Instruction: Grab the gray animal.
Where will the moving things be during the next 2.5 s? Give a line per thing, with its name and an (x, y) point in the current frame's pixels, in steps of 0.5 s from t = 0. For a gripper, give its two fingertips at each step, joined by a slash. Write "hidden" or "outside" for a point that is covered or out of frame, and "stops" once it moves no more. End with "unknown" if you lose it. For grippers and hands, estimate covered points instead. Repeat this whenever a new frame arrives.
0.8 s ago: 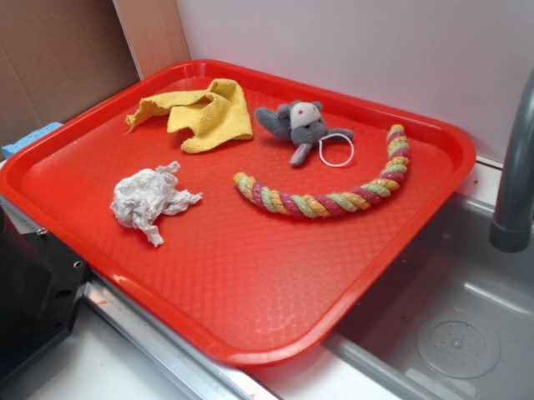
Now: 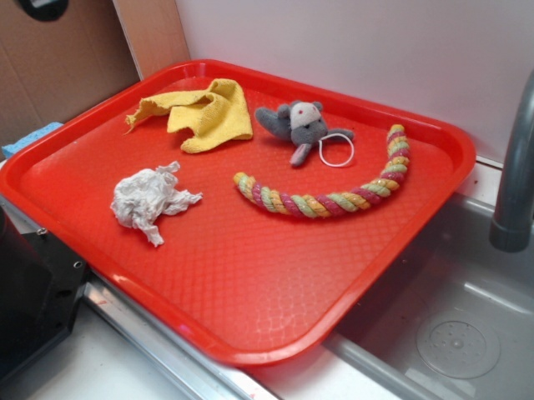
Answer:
gray plush animal: (302, 128) (302, 128) (302, 128) (305, 127) (309, 124) (313, 123)
robot's right gripper: outside/(58, 13) (136, 9)/(134, 41) (214, 30)/(205, 72) (283, 68)/(269, 105) (321, 116)/(300, 151) (329, 133)/(312, 161)

